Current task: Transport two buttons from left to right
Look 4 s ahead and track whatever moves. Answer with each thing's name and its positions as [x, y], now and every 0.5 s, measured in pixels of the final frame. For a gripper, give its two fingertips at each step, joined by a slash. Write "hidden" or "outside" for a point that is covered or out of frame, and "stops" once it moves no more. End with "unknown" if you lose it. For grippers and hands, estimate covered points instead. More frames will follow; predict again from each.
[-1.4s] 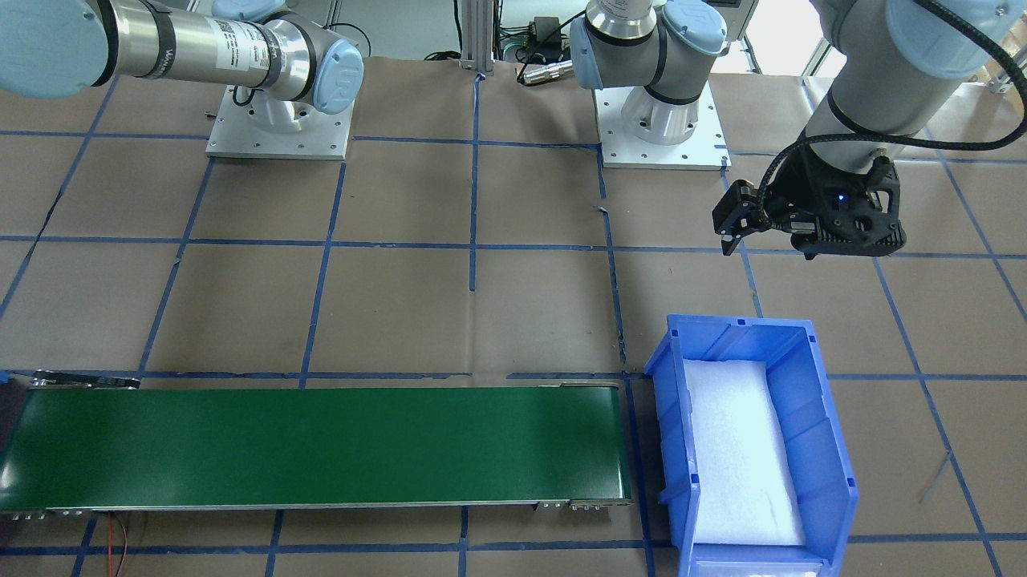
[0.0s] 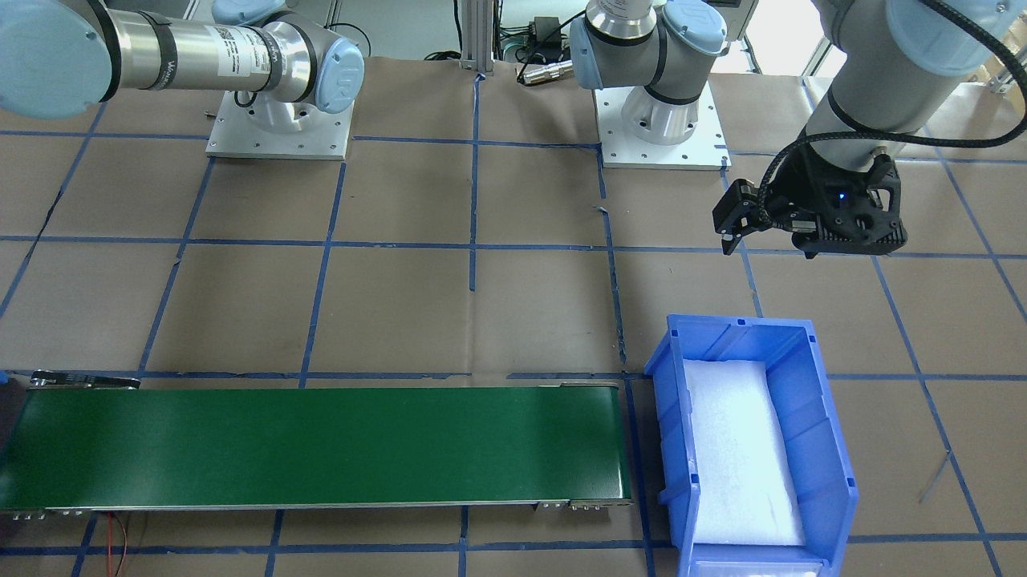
robot's right gripper: outside outside outside [36, 473]/outside [191, 345]/[97, 354] [242, 241]/[157, 248] [268, 207]/[185, 208] [285, 196]/[204, 197] [285, 196]/[204, 194]

